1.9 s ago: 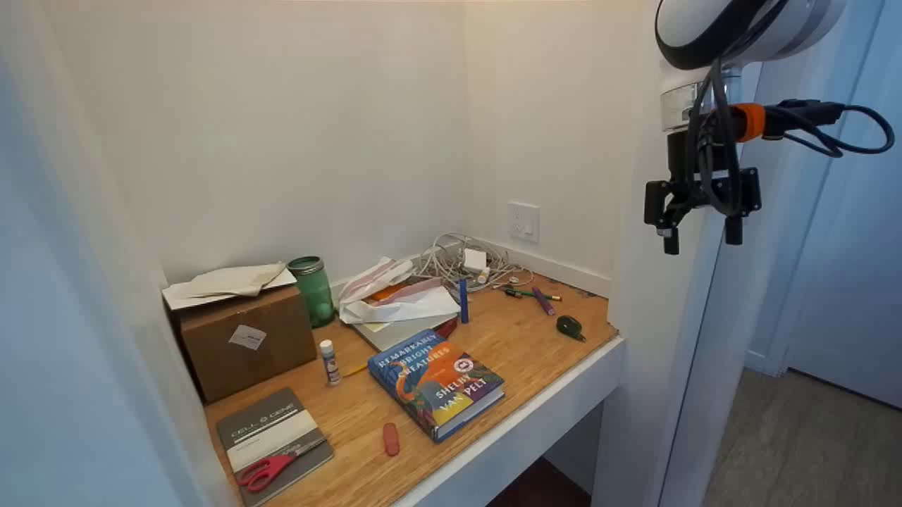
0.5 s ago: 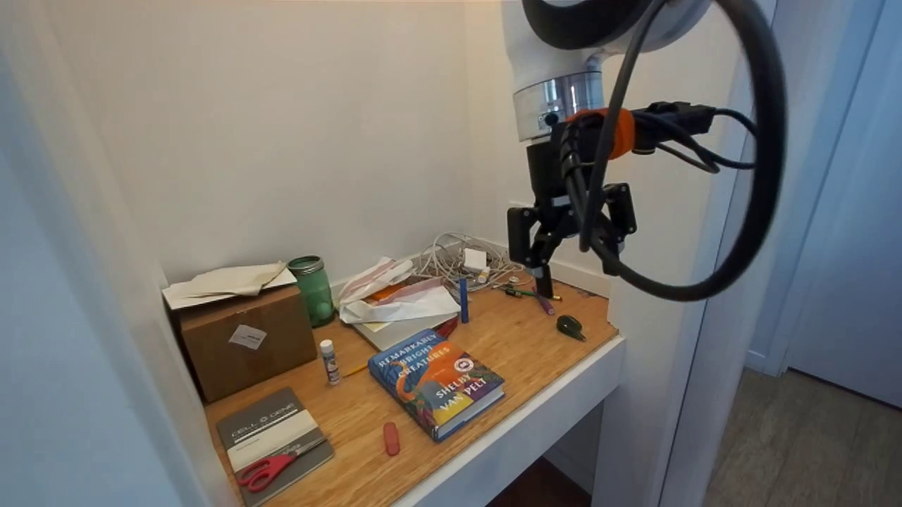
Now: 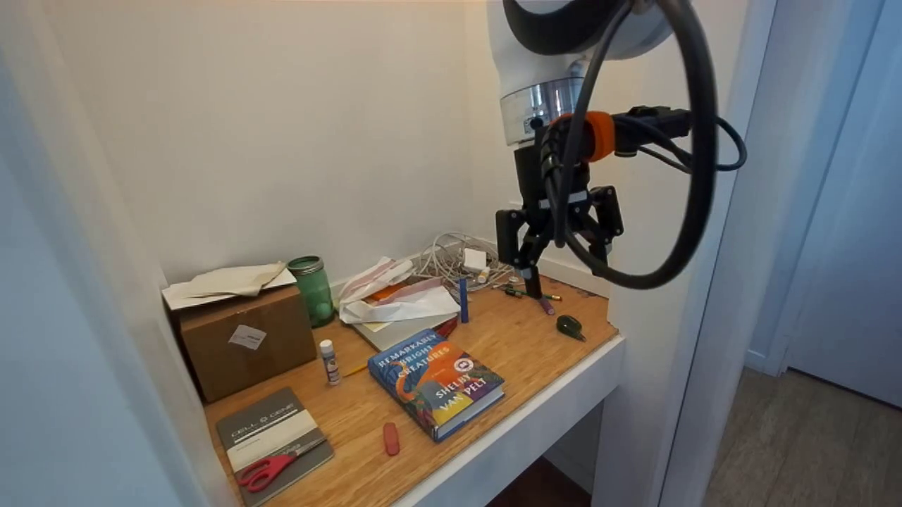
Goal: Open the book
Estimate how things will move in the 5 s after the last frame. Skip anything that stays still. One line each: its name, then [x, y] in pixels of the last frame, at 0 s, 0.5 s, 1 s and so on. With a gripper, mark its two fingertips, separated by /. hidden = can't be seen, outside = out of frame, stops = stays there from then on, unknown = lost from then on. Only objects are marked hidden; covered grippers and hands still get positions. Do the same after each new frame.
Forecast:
gripper: [598, 274]/[537, 294] [542, 289]/[488, 304] [506, 290]/[459, 299] [505, 289]/[458, 299] [505, 290]/[459, 299] [509, 304]/[469, 314] [495, 333]/[461, 344] [498, 363]/[465, 374] [500, 370]/[467, 378] [501, 375]/[467, 383] [501, 382]/[466, 386]

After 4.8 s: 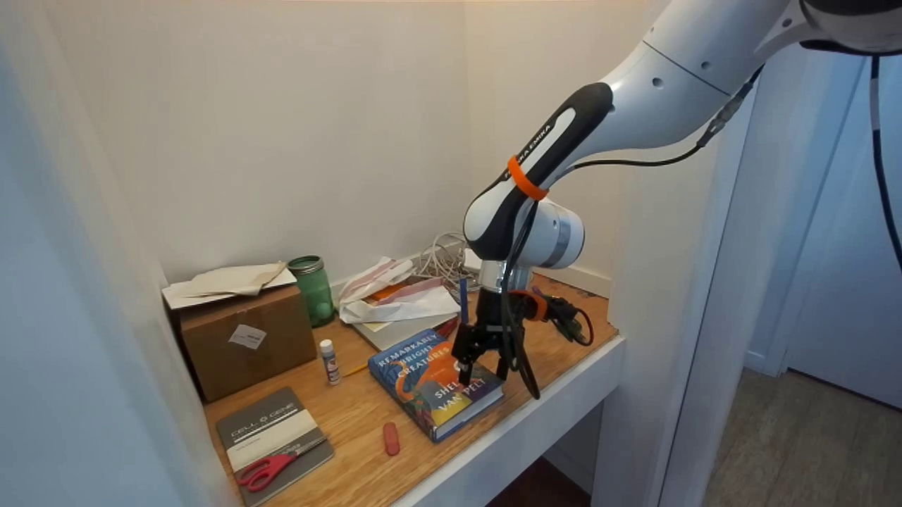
colorful hardcover book: [435, 383] [435, 383] [434, 383] [433, 381] [430, 379] [427, 377] [425, 377] [424, 381] [423, 384] [420, 384] [408, 385]
gripper: [500, 379]/[466, 383] [501, 386]/[466, 389] [499, 383]/[462, 381] [495, 376]/[459, 374] [483, 362]/[446, 358] [455, 333]/[417, 329] [426, 344]/[385, 342] [397, 350]/[355, 350] [381, 375]/[339, 376] [367, 389]/[324, 391] [366, 400]/[324, 413]

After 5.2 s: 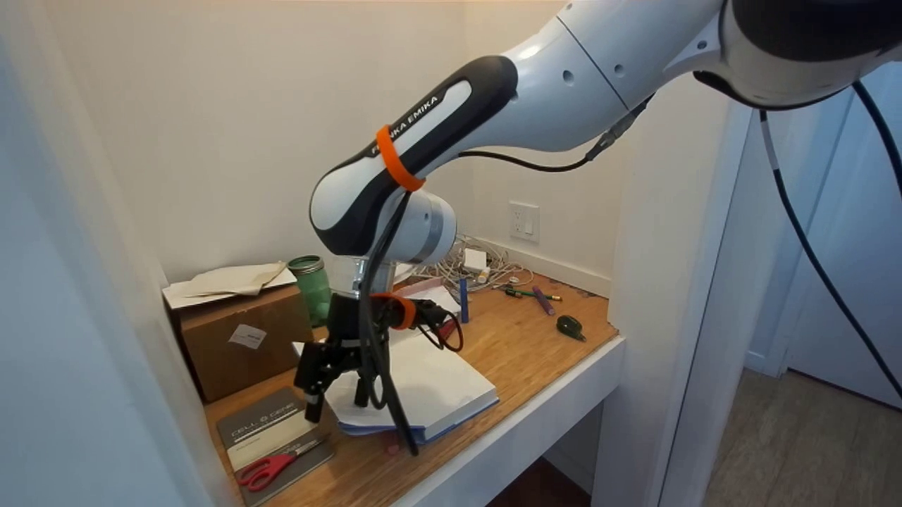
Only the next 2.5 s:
gripper: [361, 404]/[316, 419] [360, 417]/[313, 432] [363, 432]/[316, 447] [365, 419]/[319, 434] [373, 368]/[330, 382] [397, 316]/[357, 332]

